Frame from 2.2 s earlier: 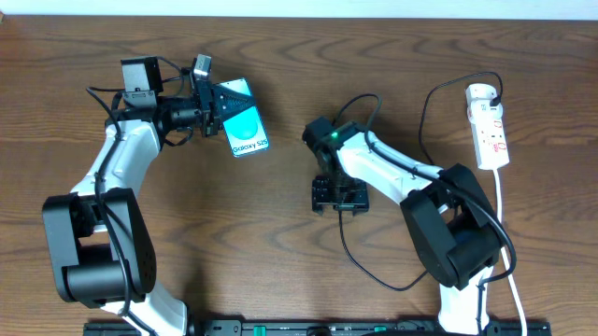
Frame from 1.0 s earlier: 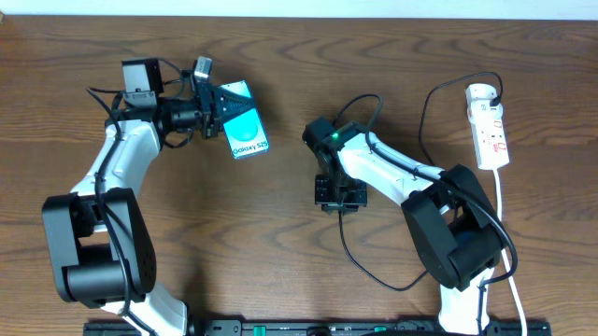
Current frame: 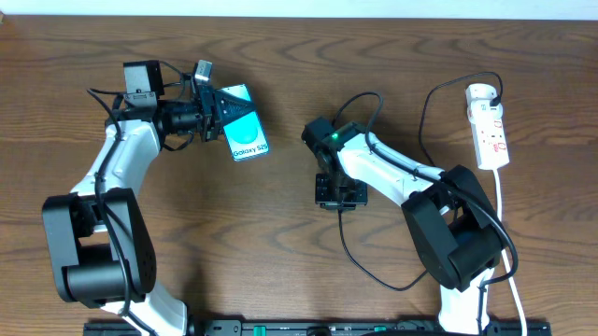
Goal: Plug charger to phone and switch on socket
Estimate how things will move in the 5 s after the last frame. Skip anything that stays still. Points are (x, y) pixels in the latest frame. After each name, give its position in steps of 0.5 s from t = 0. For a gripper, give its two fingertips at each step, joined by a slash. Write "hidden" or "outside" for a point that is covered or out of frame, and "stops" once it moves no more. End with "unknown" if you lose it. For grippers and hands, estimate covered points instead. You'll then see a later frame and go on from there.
blue Galaxy phone: (243, 122) (243, 122) (243, 121) (242, 115) (240, 112) (239, 110) (241, 104) (240, 97) (239, 91) (222, 83) (215, 82)
black charger cable: (450, 233) (450, 233) (448, 233) (434, 228) (414, 214) (412, 206) (410, 198) (408, 191) (404, 187) (405, 188) (451, 219)
robot's left gripper: (255, 109)/(255, 108) (255, 109)/(255, 108) (255, 109)/(255, 108) (257, 102)/(257, 101) (257, 98)/(257, 97) (256, 95)/(256, 95) (255, 91)/(255, 90) (253, 81)/(253, 80) (252, 75)/(252, 74) (233, 67)/(233, 66) (224, 66)/(224, 65)
robot's right gripper: (336, 210)/(340, 210) (338, 210)/(338, 210) (341, 211)/(341, 211) (286, 198)/(286, 198) (266, 192)/(266, 192) (270, 177)/(270, 177) (266, 160)/(266, 160) (262, 151)/(262, 151) (257, 140)/(257, 140) (266, 154)/(266, 154) (355, 177)/(355, 177)

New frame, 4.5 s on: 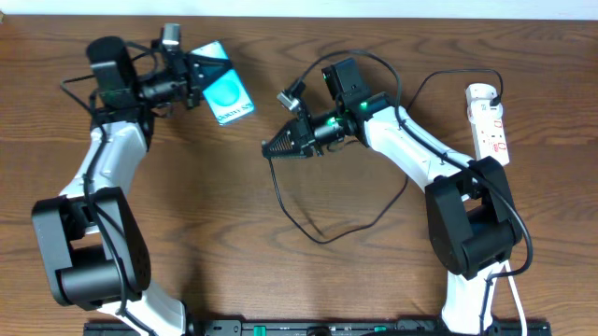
black charger cable: (405, 188) (451, 219) (461, 226) (462, 226) (462, 226) (462, 226) (462, 226) (462, 226) (462, 226) (460, 226) (450, 217)
robot's right gripper: (266, 154)/(266, 154) (355, 177)/(355, 177) (367, 171)/(367, 171) (365, 177)/(368, 177) (354, 181)/(372, 183) (349, 183)/(366, 185) (359, 182)/(360, 182) (355, 182)/(366, 184) (351, 185)/(360, 187) (355, 186)/(355, 186) (352, 183)/(352, 183)

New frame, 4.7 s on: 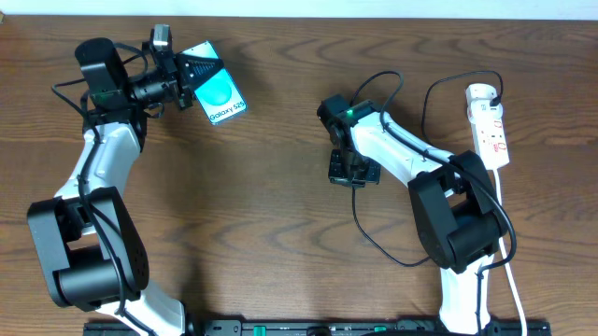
blue Galaxy phone: (214, 82) (214, 82) (214, 81) (220, 74) (227, 70) (235, 71) (240, 72) stops
black charger cable: (460, 226) (444, 211) (428, 196) (415, 186) (408, 181) (405, 179) (404, 179) stops
robot's left gripper: (225, 67)/(225, 66) (225, 67)/(225, 66) (225, 67)/(225, 66) (227, 52)/(227, 51) (242, 53)/(242, 52) (250, 54)/(250, 53) (255, 56)/(255, 55) stops
robot's right gripper: (355, 186)/(355, 186) (341, 155)/(341, 155) (295, 150)/(295, 150) (273, 131)/(273, 131) (271, 131)/(271, 131) (266, 131)/(266, 131) (265, 130)/(265, 130) (264, 127)/(264, 127) (264, 127)/(264, 127) (258, 133)/(258, 133) (258, 133)/(258, 133)

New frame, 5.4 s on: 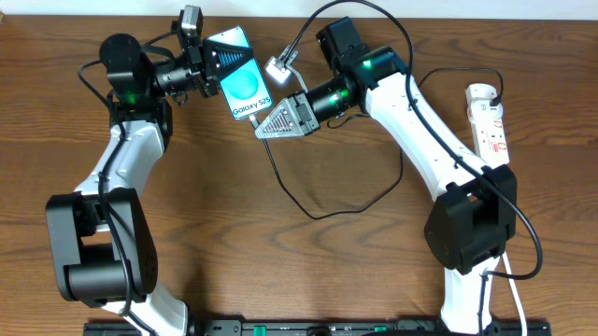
blue Galaxy phone: (239, 73) (239, 73) (237, 74) (235, 75) (235, 71) (234, 69) (232, 64) (230, 59) (228, 56) (227, 53) (232, 58)
robot's left gripper: (256, 58)/(256, 57) (256, 58)/(256, 57) (255, 59)/(255, 58) (252, 60)/(252, 60) (254, 56)/(254, 56) (253, 53)/(253, 52) (251, 48)/(251, 47) (248, 41)/(248, 41) (245, 37)/(245, 36) (243, 34)/(243, 33) (246, 39)/(246, 38)
robot's right gripper: (258, 133)/(258, 133) (259, 133)/(259, 133) (259, 133)/(259, 133) (259, 133)/(259, 133) (259, 128)/(259, 128) (258, 125)/(258, 125) (259, 120)/(259, 120) (257, 113)/(257, 113) (256, 107)/(256, 107) (254, 102)/(254, 102) (253, 97)/(256, 98)

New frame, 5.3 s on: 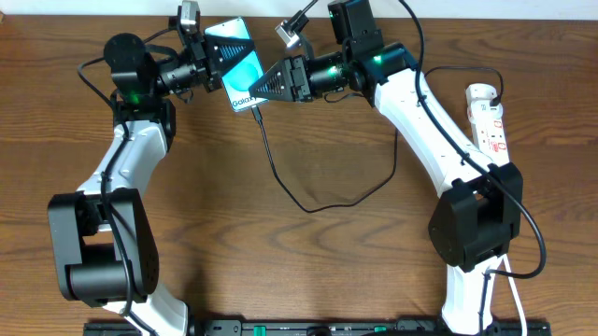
blue Galaxy phone: (237, 64) (230, 63) (208, 70) (209, 116) (210, 157) (208, 178) (207, 187) (207, 187) (207, 189) (209, 193) (212, 193)
black charger cable: (392, 175) (390, 175) (381, 172) (382, 183) (383, 194) (384, 200) (384, 203) (385, 203) (385, 203) (387, 206) (392, 210)
robot's left gripper: (256, 48)/(256, 47) (248, 47)/(247, 46) (224, 53)/(224, 52) (226, 108)/(226, 107) (210, 149)/(211, 148) (208, 173)/(209, 172) (208, 176)/(209, 175) (208, 177)/(210, 175) (208, 179)/(210, 177) (209, 183)/(211, 181) (209, 185)/(212, 183)
robot's right gripper: (252, 92)/(264, 94) (251, 90)/(269, 93) (304, 77)/(330, 90) (330, 106)/(365, 115) (340, 123)/(378, 129) (329, 130)/(368, 133) stops

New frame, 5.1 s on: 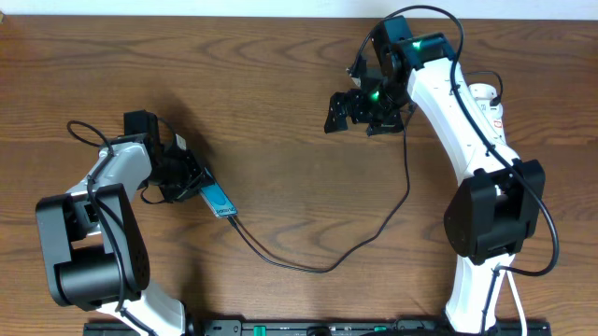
blue Galaxy phone: (213, 193) (214, 197) (214, 208) (213, 207) (212, 197) stops
robot's left gripper: (209, 185)/(212, 183) (209, 188)/(212, 186) (209, 201)/(212, 198) (206, 201)/(211, 197) (204, 190)/(209, 184) (203, 201)/(213, 189) (201, 204)/(216, 187) (198, 209)/(222, 181) (197, 212)/(223, 182) (175, 179)/(206, 151) (175, 188)/(207, 159)
robot's right gripper: (327, 130)/(366, 133) (327, 130)/(366, 132) (327, 130)/(366, 132) (323, 132)/(362, 134) (321, 131)/(360, 133) (321, 130)/(359, 132) (321, 130)/(359, 131) (321, 130)/(359, 131) (322, 130)/(361, 131) (389, 102)/(427, 117) (490, 87)/(533, 112)

